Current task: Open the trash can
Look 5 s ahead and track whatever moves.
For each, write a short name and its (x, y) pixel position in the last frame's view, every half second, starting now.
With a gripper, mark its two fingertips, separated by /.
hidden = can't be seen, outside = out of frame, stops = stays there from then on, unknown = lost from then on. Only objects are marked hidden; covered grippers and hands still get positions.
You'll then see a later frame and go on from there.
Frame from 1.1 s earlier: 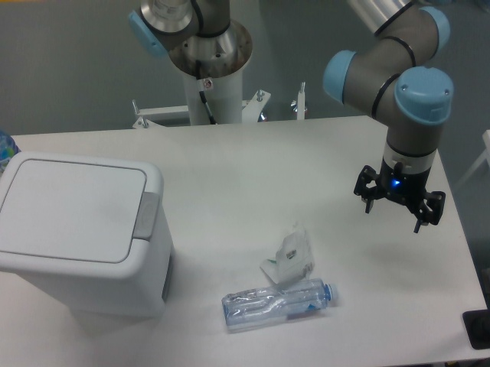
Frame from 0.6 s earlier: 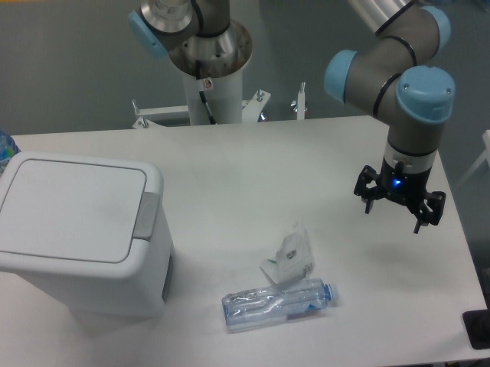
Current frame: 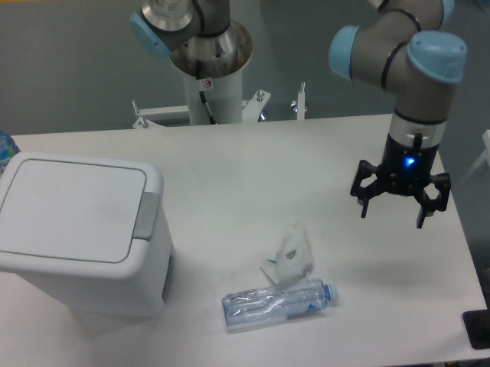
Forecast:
white trash can lid: (70, 210) (70, 210) (70, 210) (70, 210) (70, 210) (70, 210) (70, 210) (58, 203) (12, 176) (12, 179) (11, 183)
gripper: (418, 224)/(366, 214) (375, 232)/(320, 223) (295, 234)/(238, 212) (241, 232)/(185, 206) (208, 242)/(154, 213) (201, 242)/(149, 214) (203, 244)/(151, 217) (203, 244)/(151, 218) (203, 246)/(151, 220) (204, 244)/(152, 218) (274, 245)/(220, 223)

